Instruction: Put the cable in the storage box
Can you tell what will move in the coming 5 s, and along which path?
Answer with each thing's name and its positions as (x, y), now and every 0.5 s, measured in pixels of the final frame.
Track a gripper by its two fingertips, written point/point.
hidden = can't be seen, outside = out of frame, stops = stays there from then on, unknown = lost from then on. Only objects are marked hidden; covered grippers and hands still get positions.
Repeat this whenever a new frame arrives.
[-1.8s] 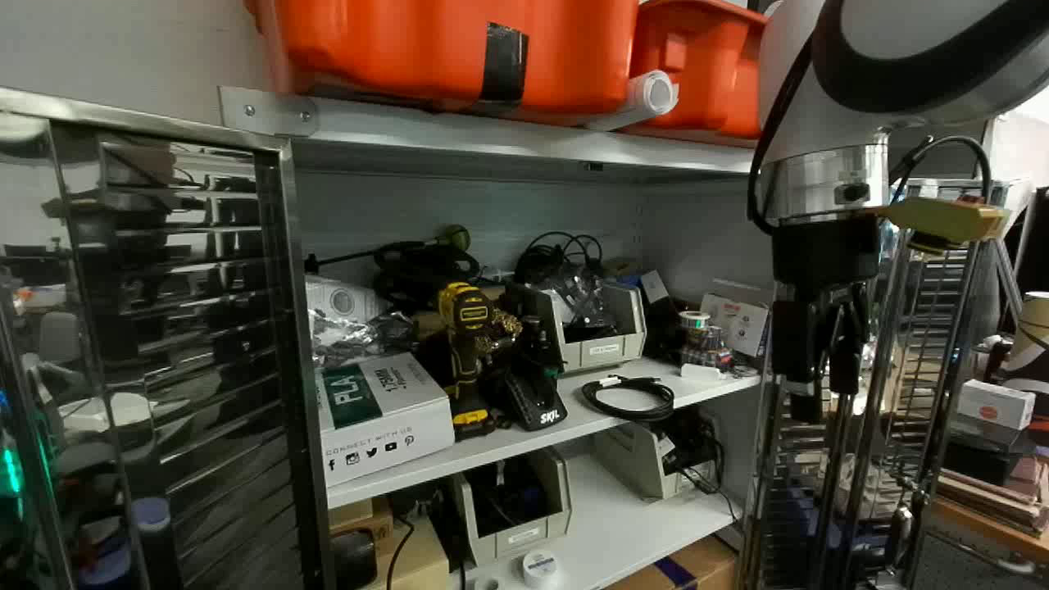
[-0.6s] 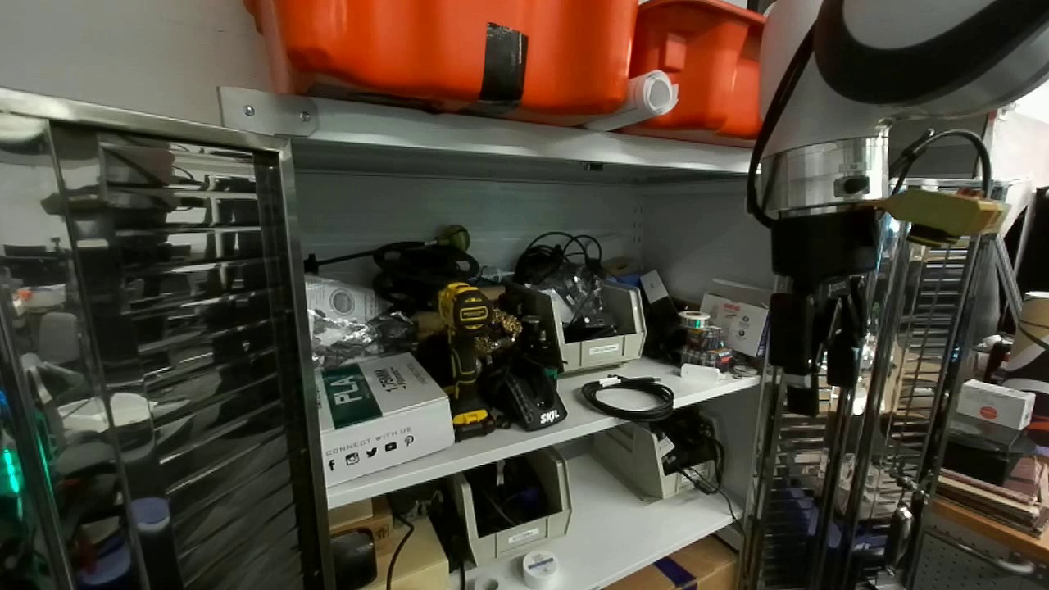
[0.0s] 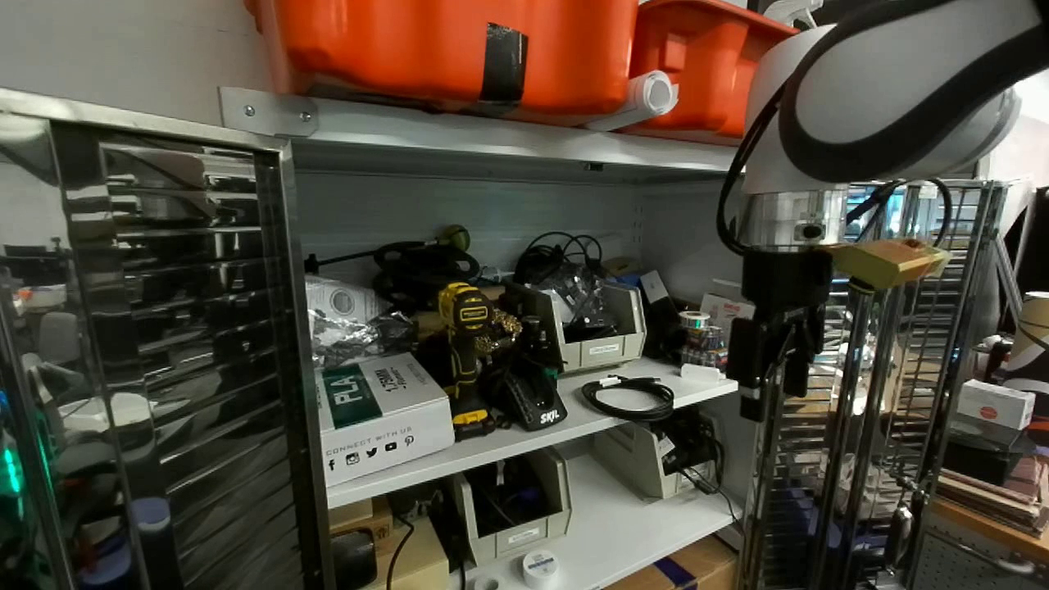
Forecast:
coiled black cable: (628, 398) (628, 398) (628, 398) (628, 398) (628, 398) (628, 398) (628, 398) (626, 403) (624, 408) (631, 389) (640, 349)
gripper: (793, 394)/(755, 418) (771, 405)/(730, 425) (757, 403)/(709, 415) (742, 400)/(688, 401) (712, 388)/(659, 384) (705, 403)/(653, 398) (703, 415)/(652, 412) (673, 418)/(651, 416) (665, 417)/(660, 417) (675, 389)/(671, 389) (699, 345)/(694, 345)

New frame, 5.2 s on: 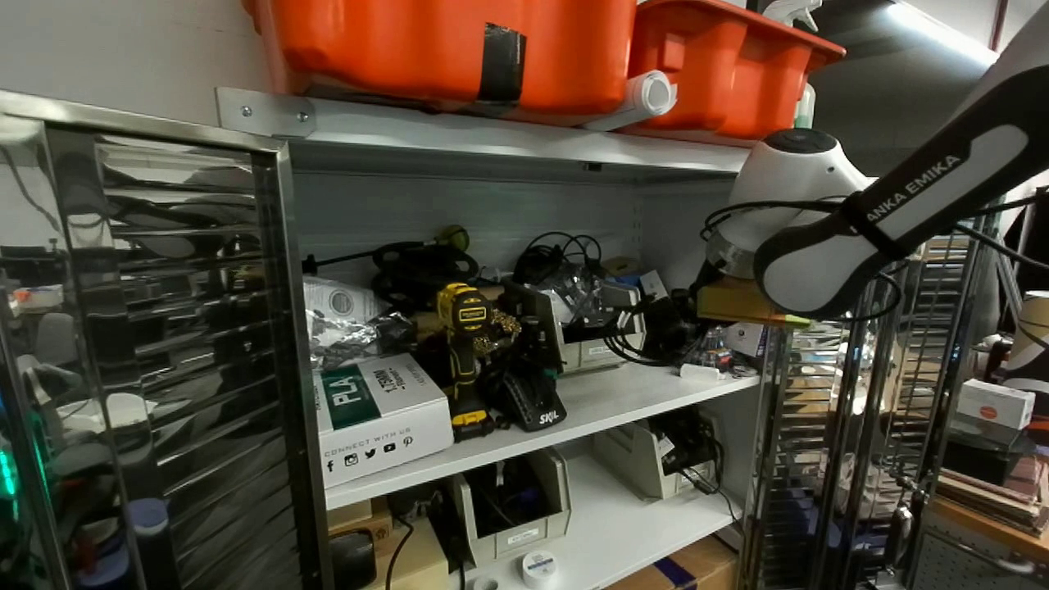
coiled black cable: (643, 333) (633, 317) (599, 297) (585, 291) (579, 288) (581, 295) (584, 301) (587, 307) stops
gripper: (697, 336)/(693, 335) (680, 323)/(676, 322) (644, 308)/(641, 306) (630, 304)/(627, 303) (622, 298)/(619, 297) (626, 297)/(607, 292) (633, 296)/(591, 284) (639, 312)/(594, 301) (687, 348)/(636, 344) (745, 443)/(685, 444) (813, 410)/(749, 407)

